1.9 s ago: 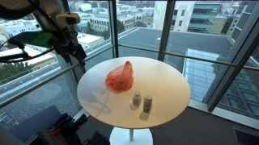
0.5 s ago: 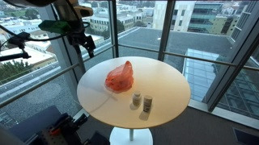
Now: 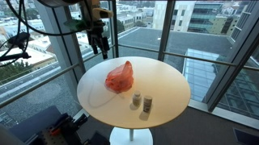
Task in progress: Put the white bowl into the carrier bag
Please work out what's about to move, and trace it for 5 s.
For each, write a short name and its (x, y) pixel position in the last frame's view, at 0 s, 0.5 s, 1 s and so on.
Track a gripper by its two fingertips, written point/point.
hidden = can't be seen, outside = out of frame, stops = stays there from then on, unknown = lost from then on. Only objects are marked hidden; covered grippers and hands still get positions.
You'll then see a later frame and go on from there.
white pill bottle: (137, 99) (137, 99) (137, 99) (137, 99) (137, 99) (137, 99) (137, 99) (137, 99) (137, 99) (137, 98) (134, 94)
gripper: (105, 59)/(96, 55) (115, 66)/(108, 59) (119, 68)/(111, 61) (125, 74)/(119, 66) (130, 81)/(122, 73) (133, 81)/(125, 73) (138, 87)/(130, 79) (140, 94)/(132, 85) (141, 95)/(133, 87) (141, 97)/(134, 90) (139, 93)/(135, 89)

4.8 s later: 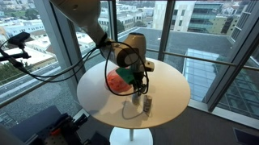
white pill bottle: (136, 98) (131, 87) (123, 76) (115, 69) (114, 66) (116, 65) (120, 66) (125, 70) (128, 73) (130, 77) (129, 81)
gripper: (139, 95)/(135, 91) (136, 85)/(132, 82) (125, 73)/(122, 70) (116, 65)/(112, 63) (115, 61)/(111, 59) (118, 60)/(115, 58) (122, 63)/(119, 61) (128, 67)/(125, 65) (133, 71)/(130, 69) (133, 76)/(130, 73) (132, 80)/(129, 77)

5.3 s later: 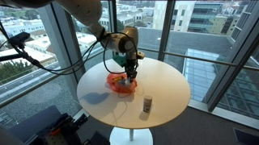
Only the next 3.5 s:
gripper: (131, 82)/(129, 79) (132, 83)/(128, 79) (133, 82)/(127, 77) (129, 80)/(122, 74) (124, 78)/(116, 73) (122, 77)/(113, 72) (118, 72)/(109, 66) (117, 68)/(107, 62)

